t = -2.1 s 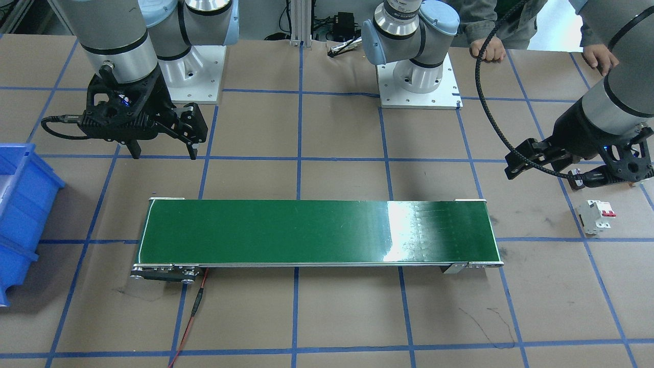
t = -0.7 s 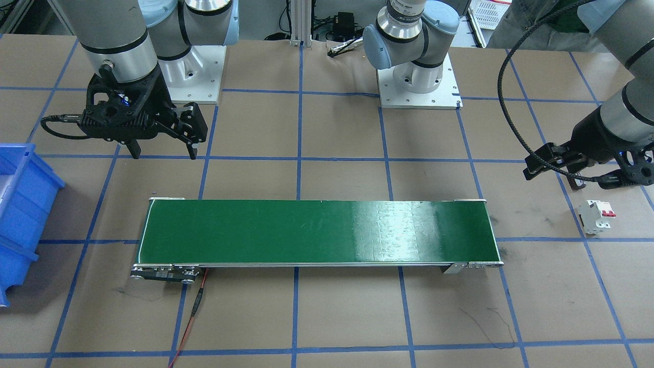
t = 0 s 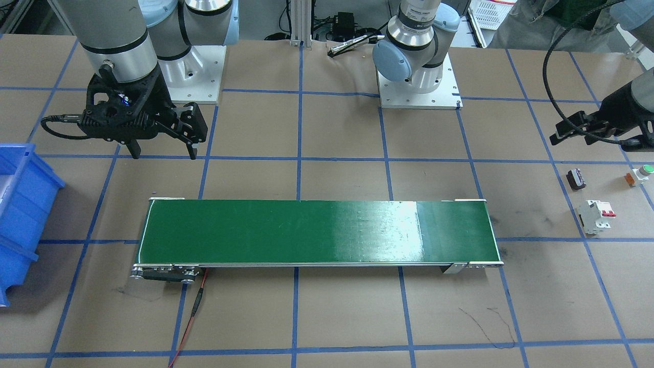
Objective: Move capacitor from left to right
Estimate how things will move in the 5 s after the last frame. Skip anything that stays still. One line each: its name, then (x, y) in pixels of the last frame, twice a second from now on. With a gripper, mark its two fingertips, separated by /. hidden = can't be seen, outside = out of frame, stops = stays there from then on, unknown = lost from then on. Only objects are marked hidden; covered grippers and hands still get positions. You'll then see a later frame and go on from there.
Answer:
robot's left gripper: (583, 142)/(551, 143) (601, 141)/(571, 143) (602, 150)/(573, 154) (607, 158)/(579, 163) (603, 167)/(576, 171) (601, 174)/(574, 178) (590, 177)/(564, 181) (586, 178)/(561, 181) stops

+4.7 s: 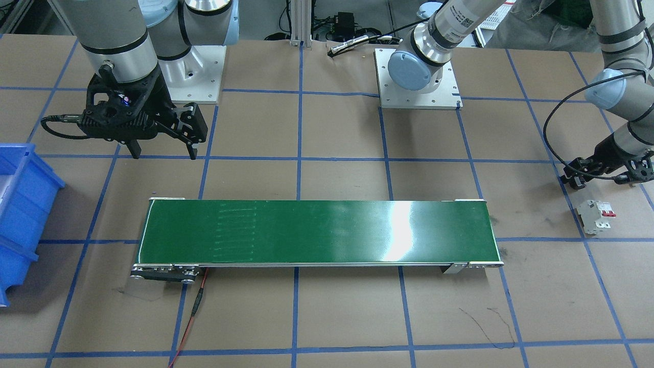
black cylindrical capacitor: (576, 179) (578, 174) (580, 170) (575, 167) (553, 167) (532, 167) (507, 176) (483, 192) (474, 211) (469, 221) (468, 224)
robot's left gripper: (584, 179)/(563, 181) (582, 179)/(566, 181) (580, 174)/(570, 175) (582, 158)/(572, 160) (572, 142)/(562, 144) (542, 158)/(530, 160) (503, 173)/(490, 173) (487, 191)/(473, 190) (480, 217)/(466, 215) (472, 223)/(458, 221) (471, 229)/(458, 228)

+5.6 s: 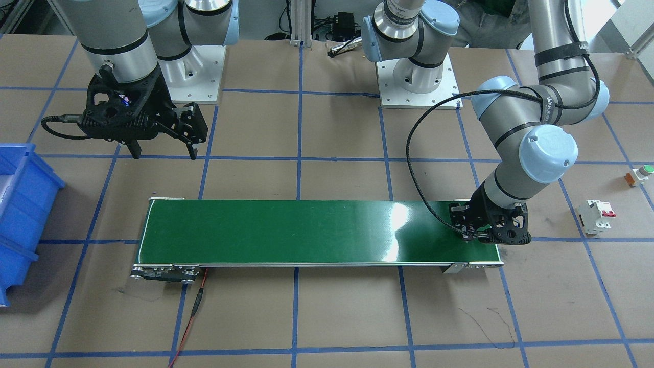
black cylindrical capacitor: (466, 227) (451, 227) (436, 227) (421, 227) (407, 227) (394, 227) (380, 227) (364, 227) (348, 227) (332, 227) (316, 227)
robot's left gripper: (470, 228)/(457, 227) (470, 227)/(455, 227) (491, 222)/(453, 222) (495, 212)/(454, 211) (497, 194)/(456, 193) (496, 174)/(454, 171) (473, 143)/(435, 139) (478, 139)/(440, 135) (485, 137)/(445, 134) (485, 134)/(446, 131) (486, 132)/(446, 129)
robot's right gripper: (194, 159)/(143, 158) (194, 159)/(143, 158) (194, 159)/(143, 158) (194, 160)/(143, 159) (194, 160)/(143, 158) (196, 161)/(145, 160) (199, 159)/(150, 158) (190, 168)/(142, 167) (200, 187)/(155, 189) (206, 200)/(163, 202) (210, 203)/(167, 205)

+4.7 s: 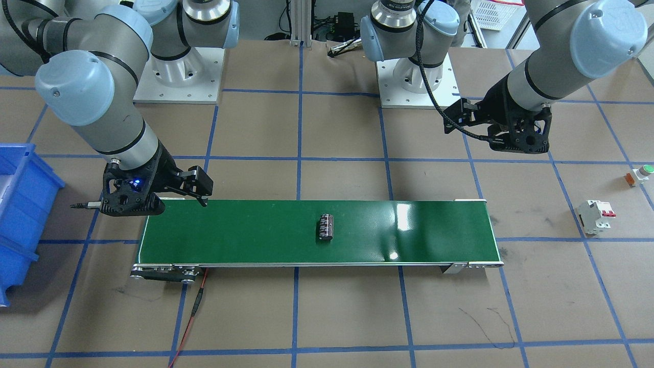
black cylindrical capacitor: (326, 227) (309, 227) (295, 227) (279, 227) (262, 227) (245, 227) (228, 227) (210, 227) (195, 227) (166, 223) (137, 220)
robot's right gripper: (206, 203)/(163, 205) (215, 201)/(174, 204) (222, 204)/(183, 207) (222, 210)/(183, 213) (222, 213)/(183, 215) (221, 220)/(182, 222) (222, 222)/(183, 224) (220, 224)/(185, 225) (212, 226)/(186, 227) (206, 228)/(189, 228) (178, 227)/(162, 226)

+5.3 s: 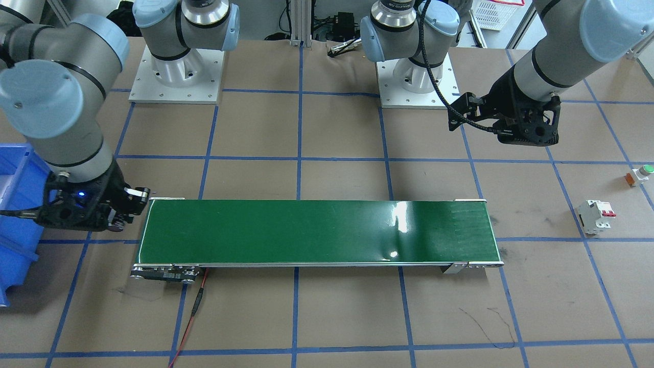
robot's left gripper: (491, 131)/(451, 128) (509, 139)/(465, 137) (527, 136)/(481, 136) (535, 144)/(488, 145) stops
robot's right gripper: (135, 220)/(117, 218) (20, 198)/outside outside outside outside outside outside outside outside (52, 177)/outside (144, 166)/(92, 164)

